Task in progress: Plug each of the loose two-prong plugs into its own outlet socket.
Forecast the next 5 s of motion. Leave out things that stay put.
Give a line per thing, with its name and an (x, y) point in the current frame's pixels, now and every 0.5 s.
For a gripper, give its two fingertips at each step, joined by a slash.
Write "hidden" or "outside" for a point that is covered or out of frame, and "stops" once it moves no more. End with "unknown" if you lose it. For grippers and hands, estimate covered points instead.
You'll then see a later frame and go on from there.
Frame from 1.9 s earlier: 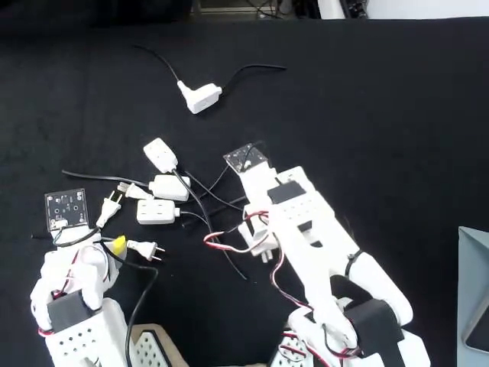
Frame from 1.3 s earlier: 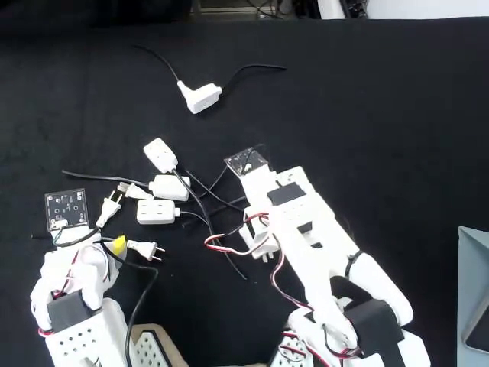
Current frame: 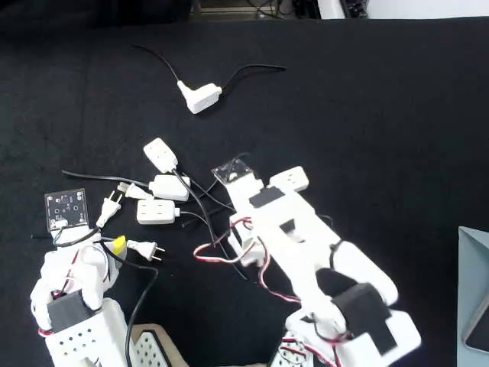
white angled plug with black cord: (257, 255) (256, 252) (256, 251) (251, 254) (256, 252) (222, 233) (187, 215) (184, 220) (185, 222) (186, 222) (207, 209)
left gripper: (124, 236)/(101, 236) (125, 237)/(102, 237) (125, 237)/(102, 237) (125, 237)/(102, 237) (125, 237)/(102, 237) (139, 208)/(103, 211) (153, 179)/(105, 184) (180, 186)/(134, 183) (185, 192)/(140, 180) (193, 201)/(149, 180) (147, 176)/(98, 175)
right gripper: (247, 258)/(264, 249) (244, 254)/(263, 247) (244, 251)/(262, 245) (245, 252)/(259, 247) (248, 254)/(262, 246) (215, 237)/(227, 228) (181, 220)/(191, 210) (176, 227)/(188, 216) (178, 229)/(189, 217) (179, 229)/(190, 218) (200, 216)/(211, 205)

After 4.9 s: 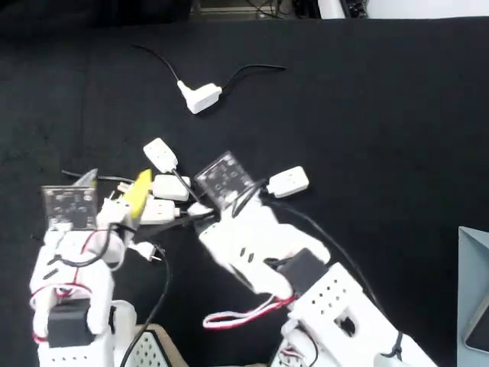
white angled plug with black cord: (202, 212) (226, 199) (226, 200) (227, 201) (227, 202) (229, 208) (231, 213) (231, 216) hidden hidden hidden
white outlet socket with black cord: (157, 212) (157, 212) (157, 212) (157, 212) (158, 210) (175, 216) (183, 228) (187, 236) hidden hidden hidden
white outlet socket with black cord: (160, 155) (160, 155) (160, 155) (160, 155) (160, 155) (160, 148) (160, 145) stops
white outlet socket with black cord: (170, 187) (170, 187) (170, 187) (170, 187) (171, 187) (171, 177) (170, 174) (170, 172) hidden (170, 172) (170, 172)
left gripper: (149, 170)/(96, 170) (141, 201)/(104, 198) (151, 224)/(121, 218) (155, 222)/(130, 214) (160, 223)/(139, 215) (162, 222)/(140, 221) (163, 224)/(132, 229) (149, 222)/(115, 231) (112, 214)/(85, 222) (89, 208)/(67, 217) (89, 208)/(67, 217)
right gripper: (195, 219)/(206, 207) (219, 206)/(231, 195) (219, 207)/(231, 196) (220, 209)/(232, 197) (220, 209)/(232, 198) (223, 215)/(235, 204) (224, 220)/(236, 209) (217, 226)/(229, 215) (199, 234)/(210, 224) (187, 241)/(198, 230) (186, 242)/(196, 232)

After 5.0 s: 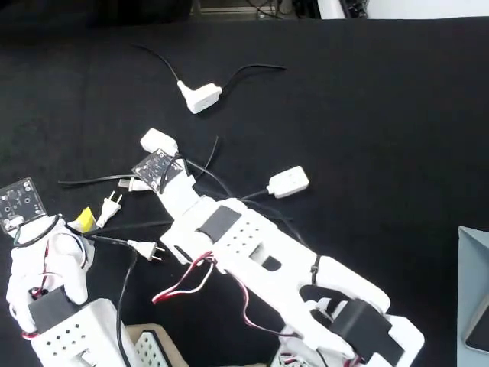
white outlet socket with black cord: (288, 182) (288, 182) (303, 175) (306, 174) (306, 174) (306, 174) hidden hidden hidden hidden (306, 174)
right gripper: (186, 242)/(196, 232) (176, 240)/(187, 230) (197, 223)/(209, 213) (215, 205)/(228, 195) (214, 183)/(227, 174) (217, 152)/(231, 143) (239, 130)/(254, 123) (231, 121)/(246, 113) (235, 116)/(251, 109) (230, 152)/(254, 143) (225, 172)/(244, 162)

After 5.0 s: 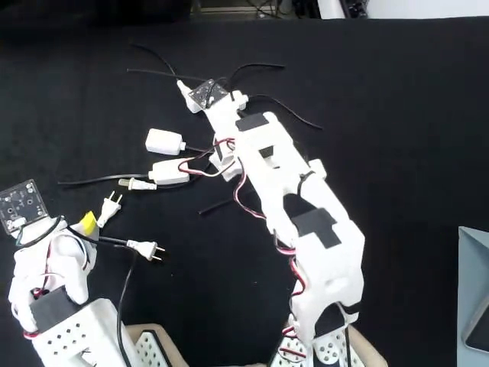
white outlet socket with black cord: (164, 142) (164, 142) (178, 146) (195, 165) (196, 188) (194, 203) (194, 203) (194, 203) (194, 203) (192, 203) (182, 205)
white two-prong plug with black cord: (144, 249) (144, 249) (144, 249) (144, 249) (144, 249) (144, 249) (144, 249) (144, 249) (144, 249) (142, 249) (133, 246)
left gripper: (92, 212)/(69, 219) (92, 212)/(69, 219) (92, 212)/(69, 219) (92, 213)/(68, 220) (92, 214)/(68, 221) (90, 212)/(67, 219) (132, 198)/(84, 200) (186, 221)/(136, 213) (199, 218)/(156, 213) (206, 212)/(175, 211) (193, 219)/(174, 215)
right gripper: (225, 172)/(244, 162) (228, 175)/(239, 169) (231, 180)/(240, 175) (220, 219)/(228, 213) (198, 262)/(206, 254) (192, 265)/(200, 256) (264, 222)/(274, 217) (289, 215)/(300, 212) stops

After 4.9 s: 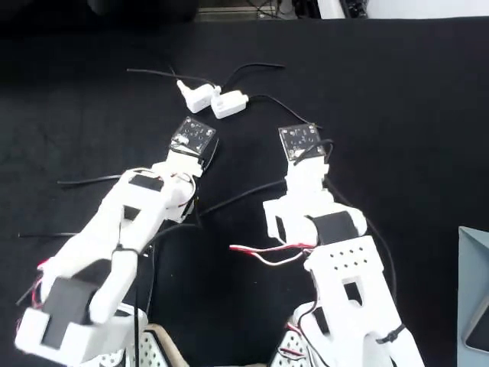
white outlet socket with black cord: (182, 205) hidden (192, 239) (181, 232) stops
white outlet socket with black cord: (170, 172) (170, 172) (170, 172) (170, 172) (170, 172) (170, 172) (170, 172) (170, 172) (169, 149) (169, 143) (169, 143)
white two-prong plug with black cord: hidden (138, 185) (138, 185) hidden hidden (138, 185) (138, 185) (138, 185) (133, 191) (177, 204) (215, 224)
left gripper: (191, 213)/(172, 209) (201, 243)/(183, 239) (200, 237)/(175, 242) (186, 224)/(156, 234) (164, 218)/(134, 228) (140, 214)/(111, 223) (137, 206)/(110, 212) (148, 197)/(123, 196) (144, 191)/(129, 191) (184, 202)/(174, 202) (222, 224)/(211, 223)
right gripper: (289, 216)/(300, 213) (289, 216)/(300, 213) (289, 216)/(300, 213) (289, 217)/(300, 214) (289, 217)/(300, 214) (289, 217)/(300, 214) (289, 217)/(300, 214) (289, 217)/(300, 214) (289, 217)/(300, 214) (304, 220)/(316, 218) (312, 221)/(325, 220)

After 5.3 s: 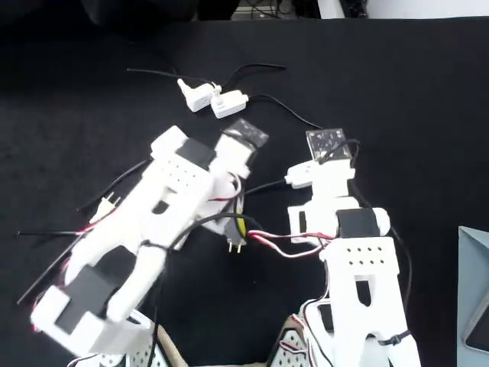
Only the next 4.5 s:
white two-prong plug with black cord: (235, 237) (236, 237) (236, 238) (234, 240) (231, 238) (219, 218) (208, 197) (198, 196) (188, 208) (203, 204)
left gripper: (243, 239)/(231, 237) (193, 229)/(162, 235) (142, 219)/(93, 233) (145, 225)/(101, 235) (147, 227)/(105, 236) (140, 222)/(98, 231) (133, 216)/(90, 225) (151, 201)/(104, 204) (186, 179)/(132, 173) (185, 183)/(130, 177)
right gripper: (315, 222)/(329, 220) (279, 232)/(296, 226) (242, 242)/(264, 232) (234, 243)/(251, 235) (225, 240)/(238, 233) (214, 223)/(227, 215) (203, 206)/(215, 197) (192, 205)/(204, 195) (182, 215)/(193, 203) (194, 210)/(206, 199)

